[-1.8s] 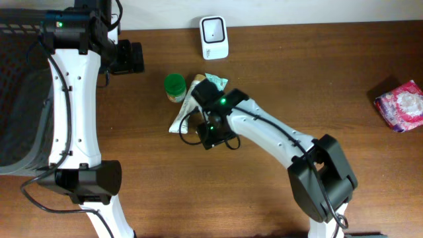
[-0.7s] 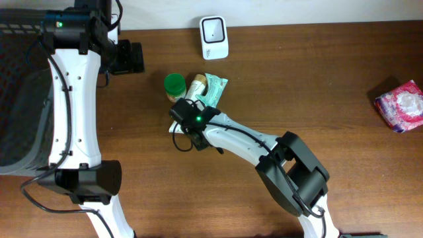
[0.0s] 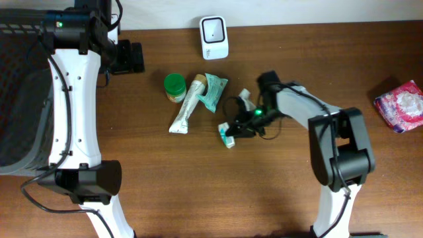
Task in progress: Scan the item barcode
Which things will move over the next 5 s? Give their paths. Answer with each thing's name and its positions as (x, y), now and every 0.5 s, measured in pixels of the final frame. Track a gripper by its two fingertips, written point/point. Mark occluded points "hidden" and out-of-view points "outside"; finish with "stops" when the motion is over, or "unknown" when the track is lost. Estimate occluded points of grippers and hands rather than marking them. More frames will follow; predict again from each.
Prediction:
small teal tissue pack: (227, 135) (236, 135) (243, 134) (241, 134) (228, 97) (220, 74) (219, 72) (219, 72) (219, 73) (235, 66) hidden
robot's right gripper: (227, 134)/(228, 134) (251, 122)/(271, 128) (247, 133)/(255, 134) (242, 134)/(249, 135) (227, 96)/(227, 96) (224, 77)/(224, 77) (224, 76)/(224, 76) (224, 76)/(224, 76) (224, 76)/(224, 76) (231, 87)/(231, 87) (242, 15)/(242, 15)

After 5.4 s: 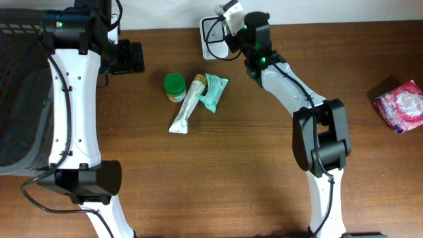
mint green wipes pouch: (213, 92) (213, 92) (213, 92) (213, 92) (213, 92) (213, 92) (213, 92) (213, 92) (213, 92) (213, 93) (224, 101)
robot's right gripper: (229, 20)/(229, 20) (217, 33)/(217, 33) (227, 34)/(228, 34) (239, 26)/(239, 26) (363, 63)/(363, 63) (354, 68)/(375, 77) (241, 78)/(262, 82) (199, 92)/(224, 90) (198, 88)/(222, 87) (204, 90)/(218, 90) (224, 103)/(231, 102)

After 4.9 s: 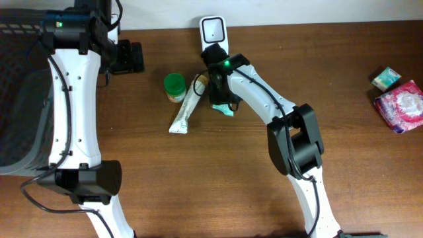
mint green wipes pouch: (223, 99) (228, 109) (229, 110) (229, 110) (228, 111) (223, 114) (222, 116) (222, 116) (219, 119) (226, 117) (229, 116)
robot's right gripper: (221, 101)/(229, 100) (228, 112)/(235, 111) (234, 84)/(262, 82) (251, 93)/(265, 96) (228, 104)/(240, 103) (218, 113)/(223, 112) (214, 110)/(226, 108) (220, 118)/(220, 118) (213, 122)/(213, 122) (218, 112)/(220, 112) (253, 94)/(269, 95)

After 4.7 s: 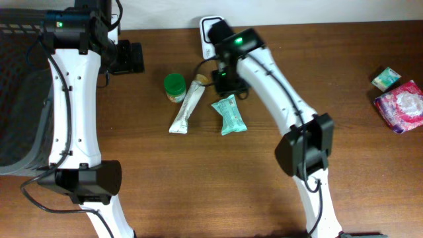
mint green wipes pouch: (229, 116) (229, 116) (228, 115) (224, 110) (225, 110) (225, 111) (225, 111) (225, 111) (221, 103) (211, 83) (229, 63)
robot's right gripper: (221, 95)/(230, 93) (245, 111)/(258, 114) (231, 120)/(239, 124) (235, 113)/(236, 113) (225, 121)/(225, 121) (214, 118)/(214, 118) (247, 97)/(263, 96) (237, 102)/(250, 106) (232, 108)/(232, 108) (222, 78)/(222, 78) (246, 56)/(246, 56)

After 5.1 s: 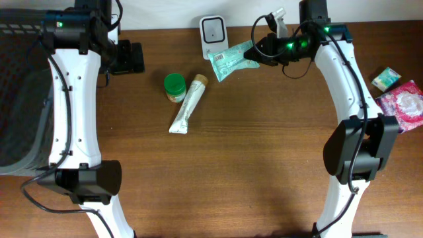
mint green wipes pouch: (232, 61) (232, 61) (226, 54) (223, 52) (227, 58) (246, 78) (245, 100) (225, 110) (225, 113) (225, 114) (215, 63)
robot's right gripper: (246, 56)/(246, 56) (246, 55)/(246, 55) (240, 57)/(240, 57) (236, 46)/(236, 46) (239, 52)/(239, 52) (263, 75)/(263, 75) (255, 93)/(256, 93) (227, 127)/(232, 124) (223, 104)/(246, 104) (215, 117)/(231, 118) (213, 75)/(217, 74)

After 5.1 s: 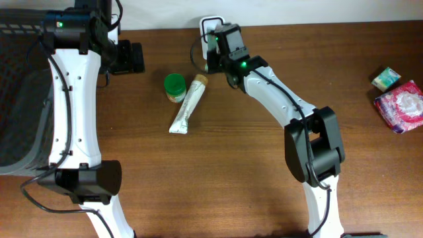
mint green wipes pouch: (213, 51) (213, 21) (223, 32) (231, 34) (253, 43) (337, 78) (371, 92) stops
white tube with tan cap: (188, 105) (188, 105) (188, 105) (188, 105) (188, 105) (188, 105) (188, 105) (188, 105) (190, 106) (206, 111) (235, 119)
robot's right gripper: (213, 55)/(217, 55) (211, 30)/(214, 30) (216, 37)/(218, 38) (210, 44)/(212, 46) (272, 35)/(274, 36) (374, 68)/(391, 82) (342, 51)/(362, 71) (210, 94)/(235, 97) (175, 116)/(199, 116) (219, 126)/(219, 126) (243, 124)/(270, 128)

